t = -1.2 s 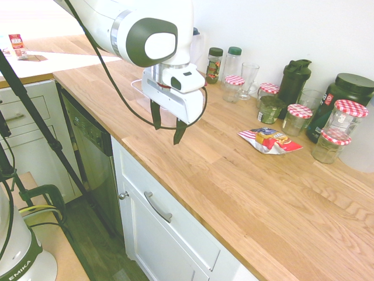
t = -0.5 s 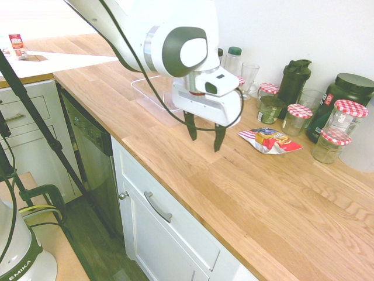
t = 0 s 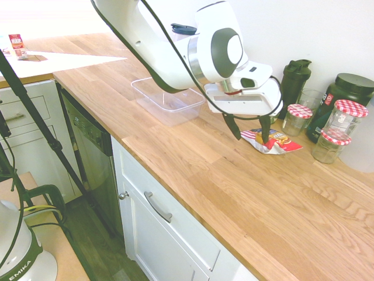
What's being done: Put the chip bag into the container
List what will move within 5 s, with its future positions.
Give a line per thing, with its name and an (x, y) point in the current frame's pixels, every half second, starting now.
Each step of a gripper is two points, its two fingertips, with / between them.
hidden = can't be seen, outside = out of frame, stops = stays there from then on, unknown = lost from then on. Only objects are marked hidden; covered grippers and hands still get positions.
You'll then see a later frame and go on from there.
red and white chip bag: (269, 141) (268, 140) (267, 139) (266, 137) (260, 132) (247, 114) (227, 96) (202, 94) (180, 93) (182, 98) (181, 102)
gripper: (265, 139)/(240, 136) (281, 140)/(256, 140) (281, 142)/(258, 142) (271, 141)/(256, 140) (259, 139)/(256, 139) (253, 109)/(253, 109) (230, 74)/(230, 74) (190, 65)/(190, 65) (183, 82)/(183, 82) (184, 93)/(184, 93) (183, 92)/(183, 92)

